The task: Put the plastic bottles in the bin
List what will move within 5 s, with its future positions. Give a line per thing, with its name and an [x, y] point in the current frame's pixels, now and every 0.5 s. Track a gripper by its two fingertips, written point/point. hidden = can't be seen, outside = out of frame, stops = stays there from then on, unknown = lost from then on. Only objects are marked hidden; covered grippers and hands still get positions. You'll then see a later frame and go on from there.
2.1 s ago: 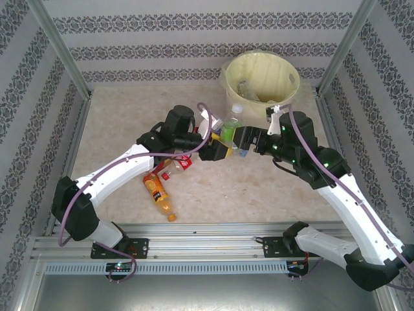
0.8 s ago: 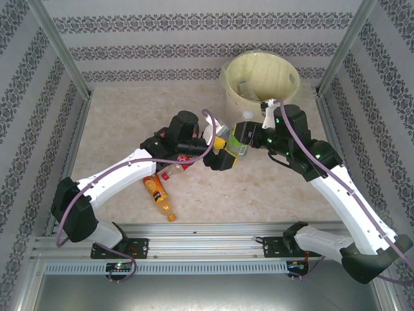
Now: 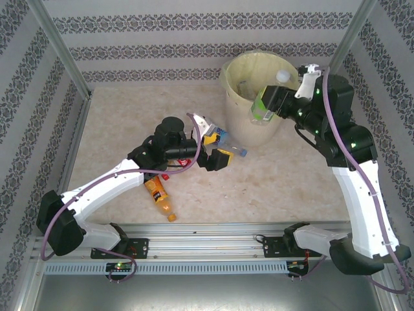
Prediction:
green-label bottle: [268, 99] [282, 73] [284, 51] [274, 64] [265, 78] [256, 91] [273, 95] [268, 96] stops
robot's left gripper: [220, 138]/[232, 155] [216, 134]/[230, 151] [210, 129]/[225, 145] [209, 128]/[224, 144] [209, 128]/[224, 145] [209, 130]/[223, 146] [204, 130]/[220, 145] [183, 141]/[202, 153] [163, 166]/[186, 173] [143, 195]/[168, 191] [151, 208]/[174, 200]
robot's right gripper: [266, 90]/[278, 94] [280, 63]/[292, 68] [281, 42]/[294, 46] [266, 55]/[277, 59] [250, 76]/[261, 80] [246, 85]/[261, 90] [252, 76]/[270, 82] [253, 106]/[271, 109] [239, 150]/[256, 149] [232, 169]/[249, 167] [233, 172]/[249, 171]

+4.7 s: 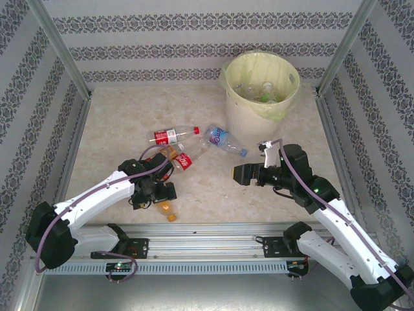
orange bottle: [159, 195] [159, 195] [159, 195] [155, 185] [192, 149] [212, 149] [228, 150] [232, 151] [246, 136] [282, 91] [290, 60]
robot's left gripper: [145, 204]/[170, 198] [154, 210]/[174, 202] [158, 210]/[173, 203] [154, 196]/[167, 192] [185, 162]/[196, 166] [214, 159]/[220, 167] [222, 161]/[227, 171] [223, 161]/[229, 174] [214, 150]/[225, 169] [205, 134]/[218, 152] [202, 131]/[215, 149]
robot's right gripper: [232, 171]/[249, 169] [233, 173]/[249, 172] [233, 174]/[249, 173] [233, 174]/[249, 174] [231, 155]/[244, 160] [229, 136]/[242, 140] [226, 130]/[240, 135] [228, 131]/[238, 134] [243, 117]/[254, 119] [282, 72]/[298, 75] [291, 39]/[306, 43]

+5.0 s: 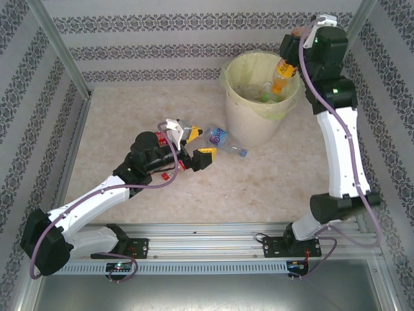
orange bottle: [290, 60] [282, 79] [273, 85] [263, 87] [262, 87] [258, 89] stops
robot's left gripper: [202, 131]/[216, 149] [204, 134]/[218, 151] [205, 135]/[219, 152] [204, 135]/[218, 150] [191, 136]/[210, 139] [188, 147]/[207, 149] [186, 154]/[205, 155] [185, 155]/[204, 157] [184, 157]/[203, 159] [184, 156]/[203, 159] [181, 156]/[200, 159]
robot's right gripper: [291, 39]/[306, 43] [279, 58]/[293, 61] [272, 63]/[292, 66] [259, 71]/[282, 73] [251, 122]/[273, 121] [240, 156]/[259, 153] [233, 160]/[250, 153] [229, 154]/[245, 144] [227, 155]/[243, 143] [223, 157]/[237, 146] [225, 158]/[235, 150]

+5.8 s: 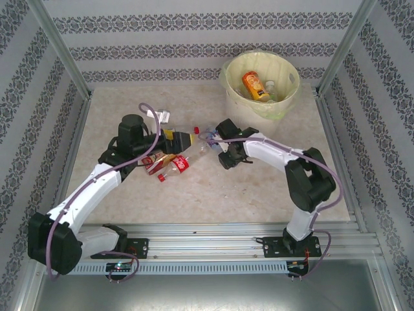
blue-label water bottle: [221, 143] [230, 128] [246, 81] [267, 58] [266, 72] [265, 79] stops
robot's left gripper: [179, 134]/[193, 137] [178, 126]/[188, 132] [178, 126]/[188, 132] [178, 126]/[188, 133] [177, 129]/[188, 136] [168, 138]/[182, 143] [166, 154]/[183, 159] [164, 156]/[181, 163] [149, 152]/[168, 160] [146, 157]/[165, 164] [148, 162]/[166, 168]
robot's right gripper: [227, 163]/[234, 158] [231, 154]/[239, 151] [238, 112]/[247, 111] [259, 86]/[269, 87] [260, 90]/[277, 90] [261, 95]/[280, 96] [245, 139]/[264, 140] [238, 160]/[255, 161] stops

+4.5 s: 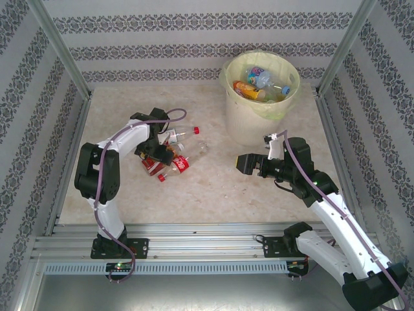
red and gold label bottle: [162, 159] [162, 160] [165, 157] [181, 154] [201, 154] [205, 153] [214, 148] [237, 124] [261, 100] [265, 71] [262, 74]
clear bottle with red and white label: [173, 135] [172, 133] [171, 127] [171, 121] [171, 124] [170, 129] stops
robot's left gripper: [146, 157]/[165, 164] [148, 162]/[166, 168] [151, 166]/[164, 170] [169, 160]/[182, 166] [190, 160]/[202, 168] [194, 160]/[205, 167] [197, 158]/[210, 167] [204, 151]/[220, 164] [201, 149]/[216, 163] [195, 148]/[211, 162] [187, 153]/[205, 166]
robot's right gripper: [236, 161]/[252, 162] [236, 161]/[252, 163] [235, 160]/[250, 162] [222, 149]/[235, 155] [204, 137]/[217, 143] [204, 136]/[218, 142] [206, 138]/[216, 142] [224, 131]/[236, 135] [260, 91]/[275, 94] [264, 53]/[281, 57] [255, 57]/[271, 58]

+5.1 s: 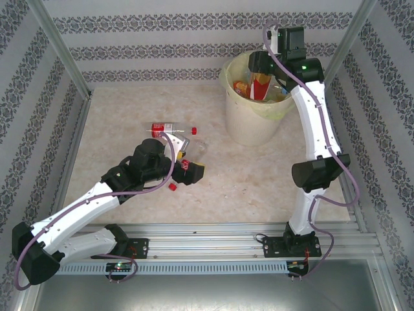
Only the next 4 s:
red and gold label bottle: [261, 76] [255, 82] [254, 86] stops
clear cola bottle with red cap: [189, 164] [189, 164] [189, 164] [189, 164] [190, 162] [195, 158] [203, 154] [214, 151] [225, 148]
robot's left gripper: [186, 154]/[204, 166] [182, 156]/[201, 169] [177, 161]/[196, 173] [170, 161]/[189, 171] [174, 169]/[190, 178] [180, 171]/[191, 176] [199, 161]/[209, 164] [216, 161]/[225, 163] [219, 161]/[231, 164]
robot's right gripper: [255, 61]/[271, 62] [241, 68]/[264, 66] [246, 80]/[271, 78] [241, 123]/[263, 123] [242, 150]/[261, 152] [242, 155]/[259, 160] [230, 146]/[243, 154] [217, 138]/[230, 145] [222, 138]/[231, 141]

